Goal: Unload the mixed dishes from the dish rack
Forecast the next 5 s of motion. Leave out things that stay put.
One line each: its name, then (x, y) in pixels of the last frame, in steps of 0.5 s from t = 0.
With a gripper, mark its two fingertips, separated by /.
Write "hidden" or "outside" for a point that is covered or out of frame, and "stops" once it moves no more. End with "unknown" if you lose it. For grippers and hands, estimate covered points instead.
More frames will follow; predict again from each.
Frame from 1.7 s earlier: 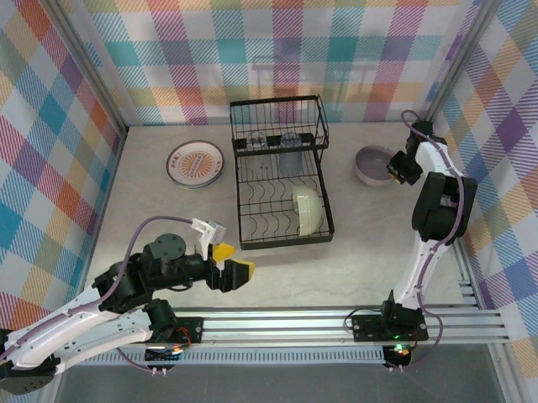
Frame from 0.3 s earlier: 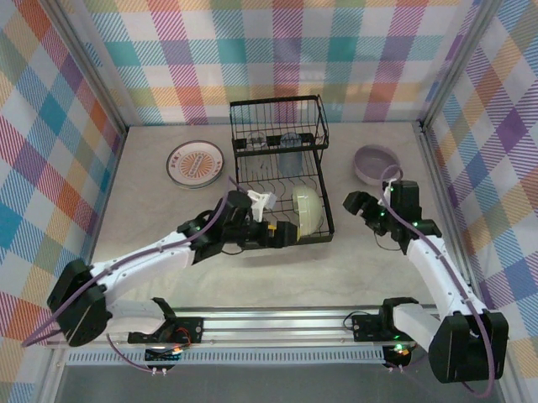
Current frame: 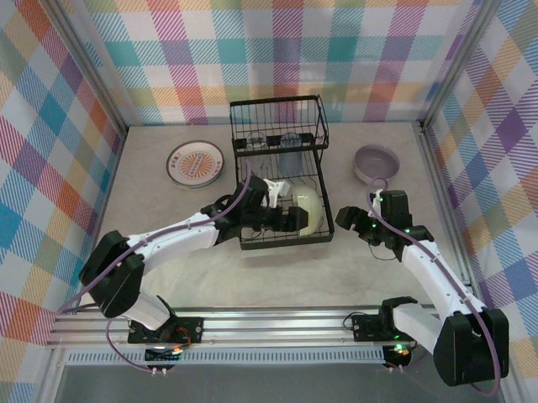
light green bowl: (307, 210) (307, 210) (307, 210) (306, 210) (306, 210) (305, 211) (306, 211) (308, 211) (310, 210) (313, 205) (312, 188)
robot's left gripper: (291, 220)/(309, 220) (300, 212)/(313, 212) (305, 206)/(311, 204) (309, 204)/(309, 204) (305, 201)/(305, 201) (301, 200)/(301, 199) (301, 200)/(301, 200) (305, 200)/(305, 200) (308, 202)/(308, 202) (311, 196)/(311, 195) (307, 181)/(307, 181)
robot's right gripper: (338, 218)/(356, 228) (330, 227)/(347, 234) (327, 228)/(343, 234) (327, 228)/(342, 234) (327, 229)/(341, 234) (327, 227)/(340, 232) (327, 227)/(338, 231) (326, 227)/(334, 230) (327, 227)/(333, 229) (328, 226)/(336, 229) (328, 223)/(340, 228)

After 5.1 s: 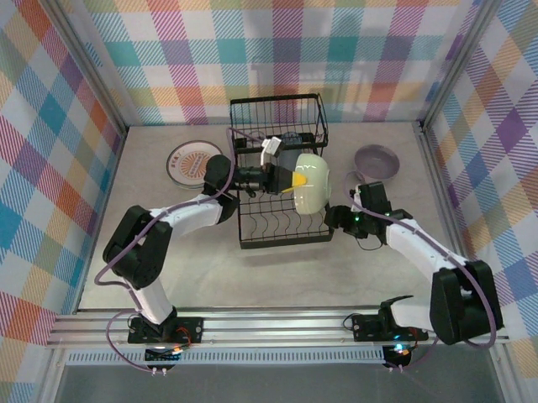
light green bowl: (311, 184) (287, 189) (275, 198) (279, 214) (282, 231) (282, 234) (281, 234) (281, 234) (281, 233) (291, 230) (303, 221)
robot's left gripper: (305, 180)/(305, 180) (293, 191)/(293, 191) (272, 226)/(273, 227) (274, 258)/(273, 259) (273, 262)/(273, 263) (272, 260)/(272, 261) (272, 260)/(271, 261) (273, 260)/(272, 261) (275, 257)/(273, 260) (291, 230)/(282, 263) (296, 216)/(294, 254)
robot's right gripper: (327, 219)/(342, 226) (331, 205)/(355, 213) (334, 207)/(359, 215) (322, 210)/(347, 215) (301, 228)/(323, 225) (302, 228)/(314, 225) (302, 230)/(310, 228) (302, 229)/(305, 228) (304, 228)/(306, 227) (314, 224)/(316, 224) (327, 215)/(328, 215)

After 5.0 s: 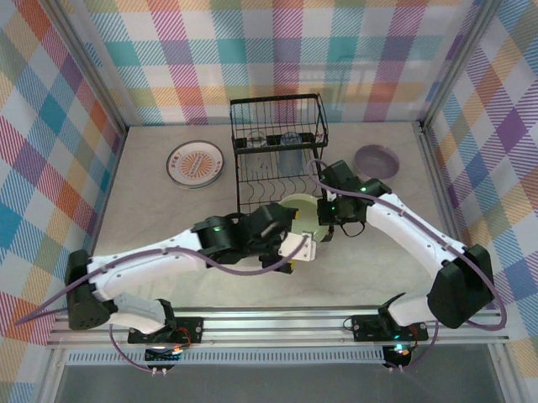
light green bowl: (303, 221) (336, 197) (369, 191) (374, 167) (376, 153) (376, 156) (377, 158) stops
robot's left gripper: (297, 219)/(293, 256) (256, 193)/(276, 229) (222, 200)/(246, 213) (216, 215)/(237, 226) (219, 219)/(239, 230) (221, 217)/(240, 230) (222, 218)/(240, 230) (223, 217)/(241, 230) (223, 217)/(241, 230) (225, 217)/(243, 229) (218, 222)/(240, 223)
robot's right gripper: (325, 216)/(326, 216) (359, 201)/(360, 201) (390, 203)/(392, 204) (395, 180)/(397, 181) (394, 162)/(395, 163) (397, 165)/(398, 166) (400, 168)/(401, 169) (399, 168)/(401, 169) (398, 169)/(399, 170) (392, 156)/(405, 166) (390, 151)/(411, 171)

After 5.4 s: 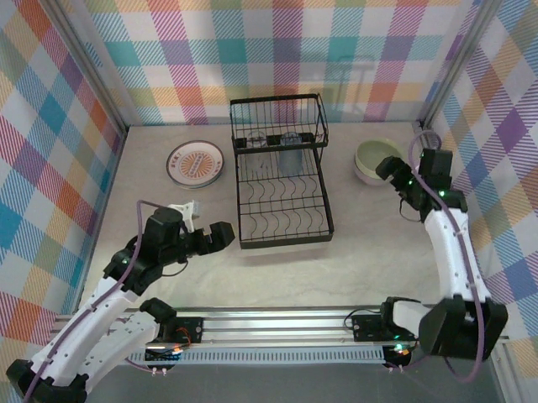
translucent blue cup: (290, 154) (290, 154) (290, 154) (290, 154) (290, 154) (292, 158) (293, 164) stops
black wire dish rack: (281, 171) (281, 171) (281, 171) (281, 171) (281, 171) (283, 176) (285, 182) (285, 188) stops
clear drinking glass: (258, 151) (258, 151) (258, 151) (258, 151) (258, 151) (260, 155) (261, 160) (261, 164) stops
robot's left gripper: (209, 236)/(233, 230) (213, 242)/(236, 236) (227, 231)/(241, 228) (237, 229)/(242, 228) (241, 229)/(241, 229) (243, 234)/(243, 234) (243, 242)/(243, 242) (241, 247)/(241, 247) stops
robot's right gripper: (383, 168)/(406, 188) (346, 196)/(371, 202) (308, 206)/(332, 198) (295, 200)/(318, 188) (287, 185)/(310, 173) (285, 179)/(309, 168) (284, 173)/(308, 164) (283, 170)/(308, 162) (283, 164)/(309, 158) (290, 162)/(309, 158) (289, 165)/(306, 161)

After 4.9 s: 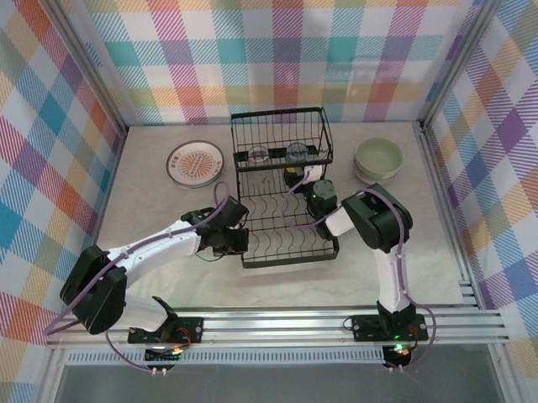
translucent blue cup: (296, 165) (295, 170) (298, 181) (306, 187) (308, 190) (311, 191) (327, 193) (332, 202) (334, 212) (335, 223) (336, 228)
black wire dish rack: (284, 187) (287, 186) (291, 183) (296, 180) stops
clear drinking glass: (260, 165) (262, 164) (266, 161) (272, 158) stops
robot's left gripper: (243, 248)/(243, 248) (246, 246)/(246, 246) (250, 243)/(250, 243) (252, 238)/(258, 238) (240, 231)/(266, 231) (225, 229)/(252, 229) (228, 228)/(251, 229) (249, 225)/(268, 235) (277, 225)/(292, 243) (302, 223)/(313, 242) (308, 222)/(317, 234)
robot's right gripper: (289, 164)/(306, 160) (288, 171)/(304, 166) (292, 179)/(308, 175) (299, 189)/(316, 184) (301, 191)/(317, 186) (306, 190)/(322, 187) (323, 184)/(338, 188) (342, 191)/(351, 202) (347, 197)/(350, 211) (347, 212)/(347, 226) (346, 217)/(346, 231)

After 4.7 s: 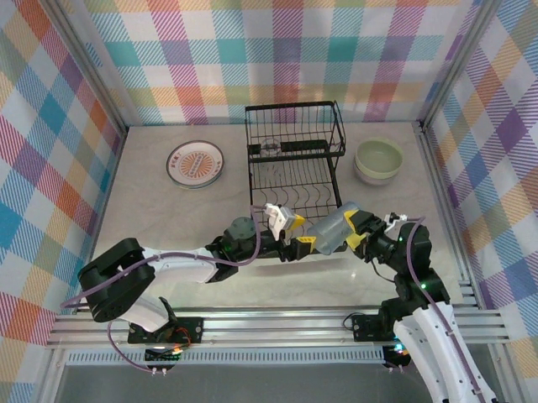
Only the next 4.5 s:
translucent blue cup: (335, 228) (336, 229) (336, 228) (327, 219) (292, 201) (244, 198) (224, 194) (222, 186) (221, 180) (223, 181)
robot's left gripper: (305, 222)/(316, 239) (310, 222)/(317, 233) (316, 226)/(316, 227) (310, 223)/(311, 223) (279, 207)/(279, 208) (214, 201)/(214, 201) (202, 203)/(203, 203) (204, 187)/(204, 187) (206, 180)/(206, 180) (208, 179)/(209, 179)
robot's right gripper: (346, 216)/(346, 230) (346, 218)/(345, 232) (346, 218)/(345, 232) (346, 211)/(347, 233) (350, 202)/(361, 212) (332, 212)/(348, 208) (299, 249)/(313, 228) (286, 268)/(297, 239) (281, 271)/(291, 242) (279, 271)/(290, 243)

